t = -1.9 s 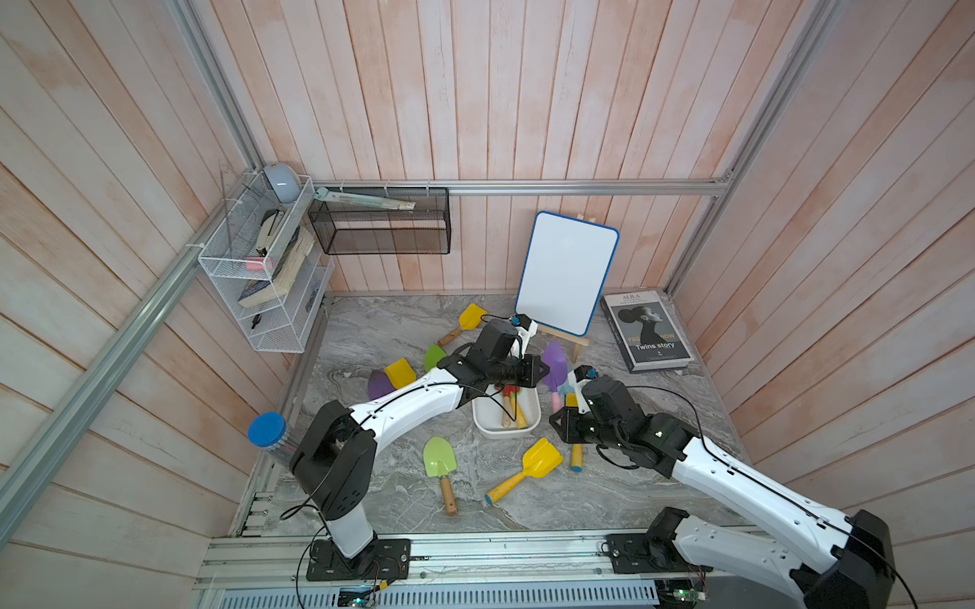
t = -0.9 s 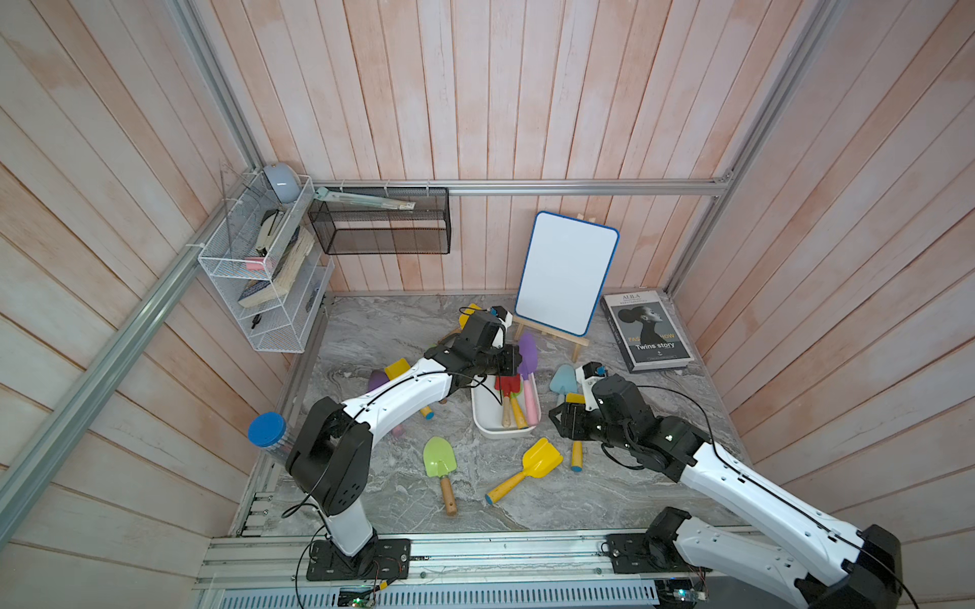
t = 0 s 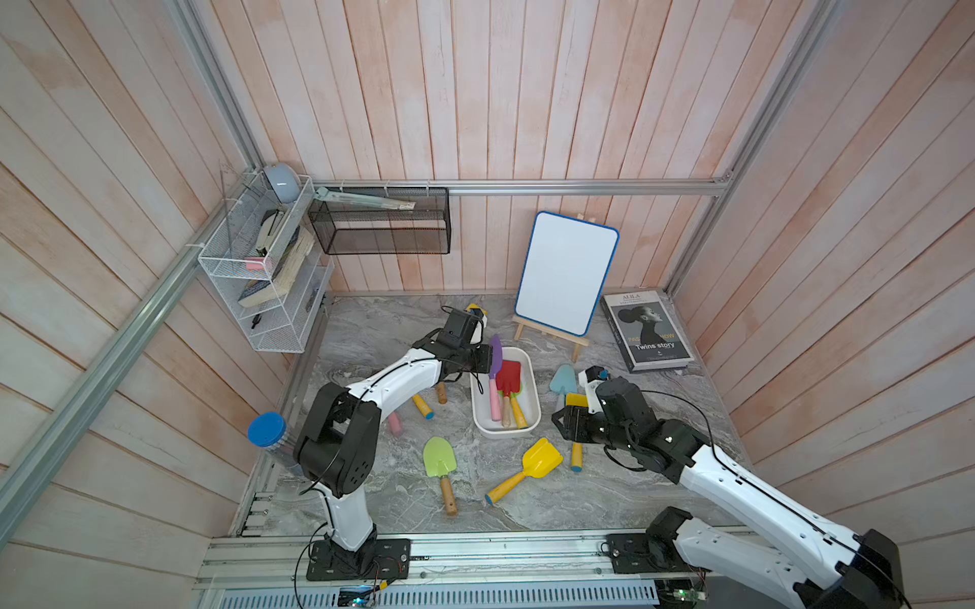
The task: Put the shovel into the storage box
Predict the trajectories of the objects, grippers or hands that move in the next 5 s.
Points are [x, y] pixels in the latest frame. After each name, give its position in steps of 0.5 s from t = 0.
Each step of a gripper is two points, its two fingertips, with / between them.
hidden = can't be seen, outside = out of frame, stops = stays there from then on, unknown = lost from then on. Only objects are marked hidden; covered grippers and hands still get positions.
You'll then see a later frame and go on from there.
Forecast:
purple shovel with pink handle: [495, 376] [499, 381] [500, 388] [499, 392] [497, 397] stops
robot's left gripper: [487, 359]/[488, 359] [491, 366]/[492, 366] [492, 378]/[493, 378] [493, 379]/[496, 379] [490, 381]/[503, 380] [490, 379]/[506, 379] [481, 381]/[501, 381] [478, 381]/[498, 381] [492, 367]/[513, 368] [496, 355]/[522, 354] [498, 354]/[523, 354]
robot's right gripper: [552, 417]/[571, 419] [551, 418]/[570, 420] [549, 418]/[567, 419] [548, 417]/[566, 418] [548, 416]/[566, 417] [549, 420]/[567, 421] [549, 420]/[567, 421] [551, 421]/[569, 422] [565, 431]/[585, 434] [572, 448]/[594, 454] [571, 449]/[590, 453]

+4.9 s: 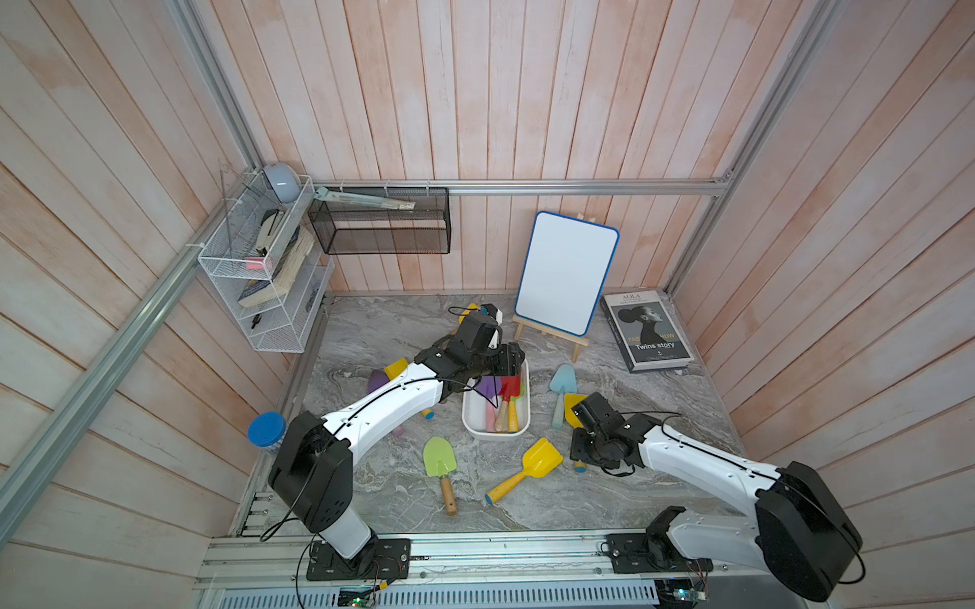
yellow shovel with blue-tipped handle: [576, 431] [577, 431] [579, 429] [583, 411] [574, 400] [566, 397] [564, 396] [563, 395] [559, 389] [536, 373] [506, 373]
robot's left gripper: [498, 357]/[524, 357] [500, 356]/[524, 356] [506, 358]/[529, 358] [515, 359]/[538, 359] [533, 375]/[555, 377] [543, 373]/[557, 374] [544, 372]/[553, 372] [551, 371]/[553, 371] [550, 368]/[551, 368] [528, 350]/[529, 350] [496, 348]/[498, 348]
robot's right gripper: [572, 450]/[591, 455] [573, 450]/[586, 453] [575, 451]/[585, 453] [581, 436]/[591, 439] [567, 424]/[577, 425] [560, 420]/[570, 421] [559, 420]/[568, 421] [558, 419]/[567, 421] [555, 415]/[571, 417] stops

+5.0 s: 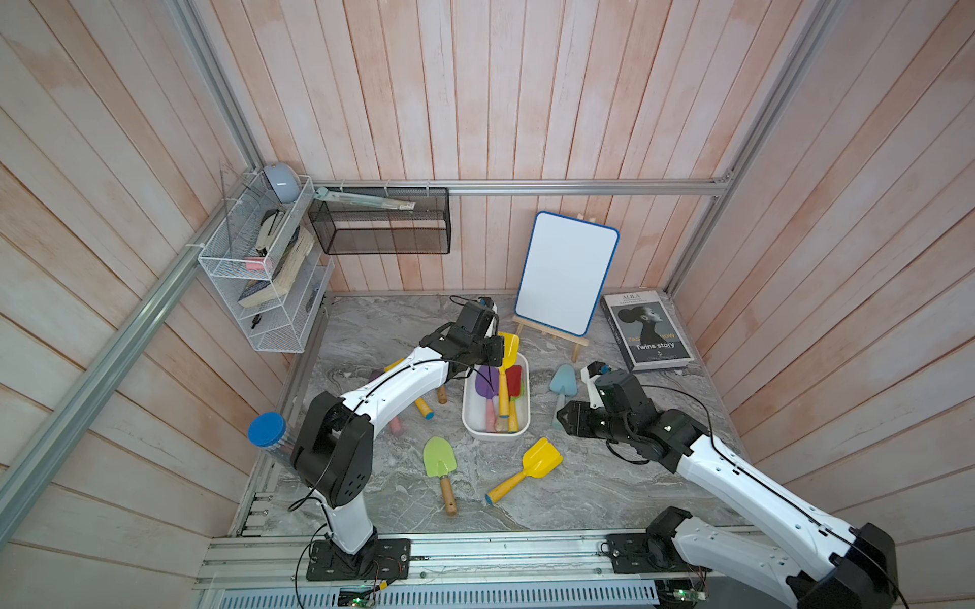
yellow shovel with blue-tipped handle: [506, 373] [497, 378] [494, 385] [500, 391] [500, 394] [500, 396] [501, 394] [495, 397] stops
robot's left gripper: [496, 348]/[498, 348] [487, 350]/[488, 350] [486, 358]/[487, 358] [492, 366]/[493, 367] [494, 372]/[495, 372] [491, 374]/[493, 375] [491, 372]/[492, 372] [481, 385]/[490, 385] [483, 377]/[497, 378] [478, 375]/[494, 376] [479, 352]/[503, 353]

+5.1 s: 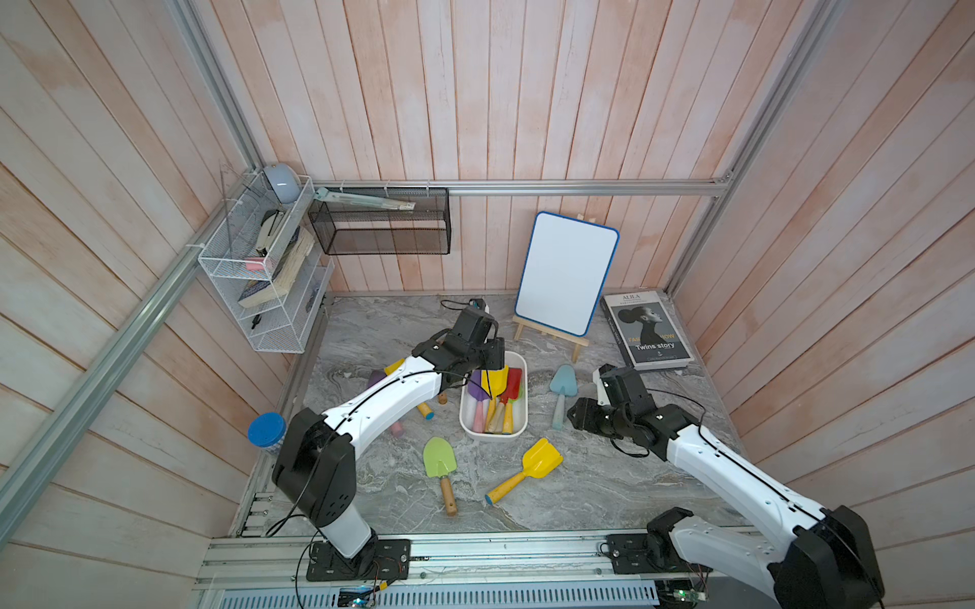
light blue shovel: [561, 393] [561, 393] [561, 393] [560, 393] [559, 394] [560, 388] [561, 375] [548, 374] [541, 373] stops
robot's left gripper: [479, 349]/[504, 350] [483, 353]/[510, 355] [483, 352]/[510, 353] [480, 355]/[506, 356] [481, 355]/[507, 357] [485, 356]/[511, 357] [506, 366]/[526, 366] [524, 368]/[541, 368] [523, 366]/[536, 366] stops
robot's right gripper: [568, 413]/[586, 419] [559, 404]/[579, 409] [555, 405]/[574, 410] [547, 410]/[564, 414] [553, 417]/[564, 419] [561, 417]/[571, 419] [558, 405]/[568, 406] [544, 407]/[553, 407] stops

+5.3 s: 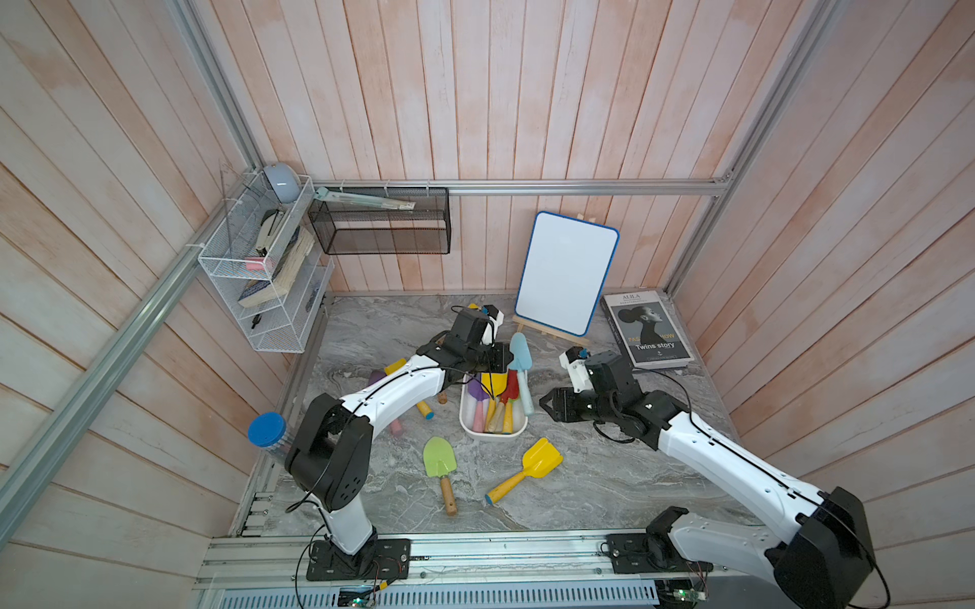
light blue shovel: [523, 370] [497, 374] [482, 378] [483, 383] [486, 392] [487, 396] [487, 398] [487, 398] [486, 397] [484, 396] hidden
robot's left gripper: [511, 357]/[512, 357] [482, 360]/[483, 361] [473, 362]/[474, 362] [477, 364]/[478, 365] [479, 377]/[480, 377] [479, 384]/[480, 384] [478, 386]/[483, 386] [477, 385]/[487, 387] [471, 379]/[484, 382] [476, 374]/[489, 377] [485, 351]/[509, 358]
robot's right gripper: [540, 402]/[557, 401] [542, 404]/[559, 403] [542, 404]/[559, 403] [542, 405]/[559, 404] [543, 410]/[559, 408] [543, 411]/[560, 410] [544, 410]/[560, 409] [544, 411]/[560, 409] [543, 410]/[559, 409] [543, 410]/[560, 409] [560, 410]/[577, 413]

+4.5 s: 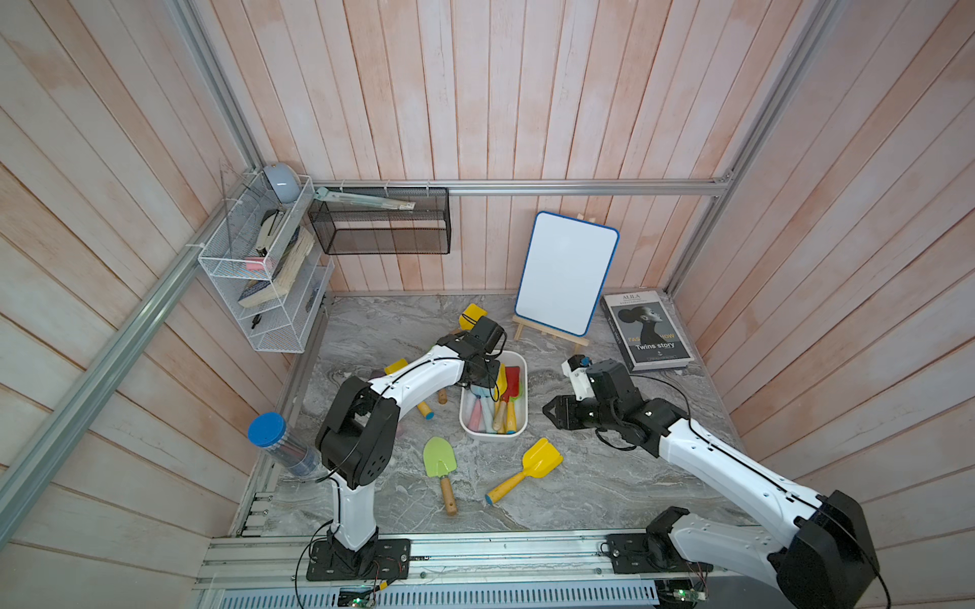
wide yellow scoop shovel with blue-tipped handle: [527, 470] [527, 470] [527, 470] [527, 470] [527, 470] [527, 470] [529, 466] [553, 459] [571, 438] [559, 399] [555, 382]
robot's left gripper: [476, 374]/[489, 377] [485, 351]/[509, 358] [513, 461]/[536, 482] [485, 491]/[506, 512] [482, 495]/[502, 517] [482, 495]/[500, 514] [487, 498]/[495, 507] [502, 500]/[510, 510] [534, 470]/[544, 479] [538, 426]/[548, 431] [533, 425]/[544, 429]
robot's right gripper: [543, 410]/[560, 409] [560, 410]/[578, 413] [574, 409]/[592, 414] [579, 418]/[597, 423] [580, 419]/[597, 424] [580, 419]/[597, 424] [580, 422]/[597, 427] [585, 422]/[603, 428] [625, 404]/[645, 415] [620, 389]/[642, 399] [599, 358]/[620, 366]

